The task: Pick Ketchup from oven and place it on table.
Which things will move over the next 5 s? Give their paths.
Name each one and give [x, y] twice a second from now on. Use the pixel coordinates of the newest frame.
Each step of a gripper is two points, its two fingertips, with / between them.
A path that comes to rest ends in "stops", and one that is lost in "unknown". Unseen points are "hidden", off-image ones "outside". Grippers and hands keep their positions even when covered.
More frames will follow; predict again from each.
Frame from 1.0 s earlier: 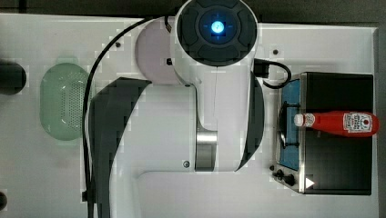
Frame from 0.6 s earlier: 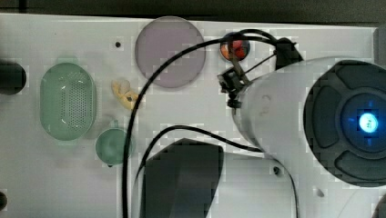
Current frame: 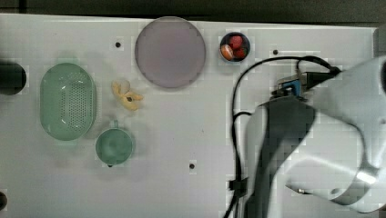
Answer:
red ketchup bottle: hidden [339, 123] [339, 123] [336, 125] [333, 128] [333, 109] [242, 83] hidden hidden [204, 118] hidden
gripper: [302, 146]/[289, 111] [361, 150]/[357, 115] [380, 150]/[383, 116] [354, 144]/[357, 114] [347, 142]/[349, 120] [352, 124]/[351, 98] [264, 66]/[252, 37] [198, 98]/[182, 80] [212, 119]/[201, 103] [217, 124]/[205, 108] [214, 116]/[199, 94]

